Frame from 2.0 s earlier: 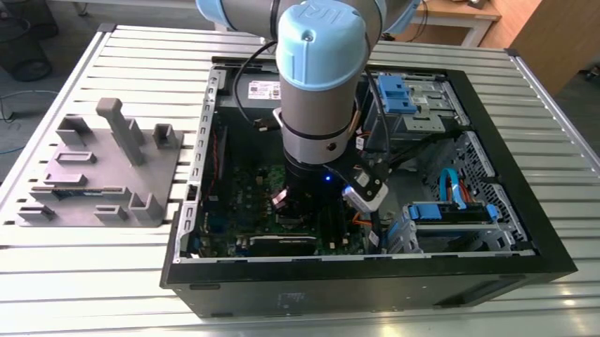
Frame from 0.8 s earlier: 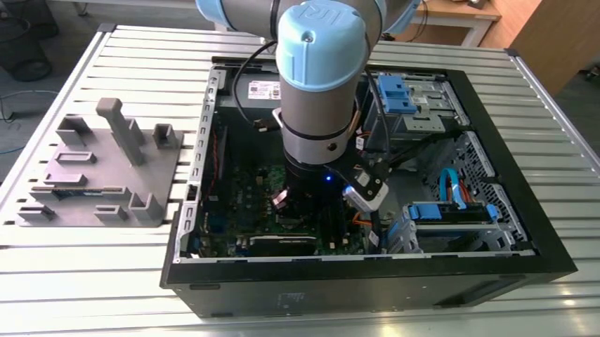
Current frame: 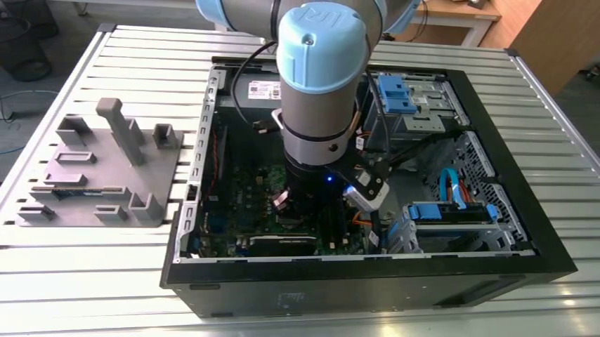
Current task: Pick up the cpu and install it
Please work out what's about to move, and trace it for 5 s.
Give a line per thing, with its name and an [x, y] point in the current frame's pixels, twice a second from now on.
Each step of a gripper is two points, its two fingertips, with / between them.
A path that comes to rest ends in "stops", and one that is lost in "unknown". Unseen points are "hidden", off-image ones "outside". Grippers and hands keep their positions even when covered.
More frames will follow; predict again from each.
gripper: [321, 233]/[321, 233] [321, 233]/[321, 233] [322, 232]/[321, 232] [322, 229]/[322, 229] [322, 229]/[321, 229] [316, 230]/[315, 230] [316, 230]/[315, 230] [316, 227]/[315, 227] [315, 223]/[315, 223] [308, 222]/[308, 222] [302, 220]/[301, 220]

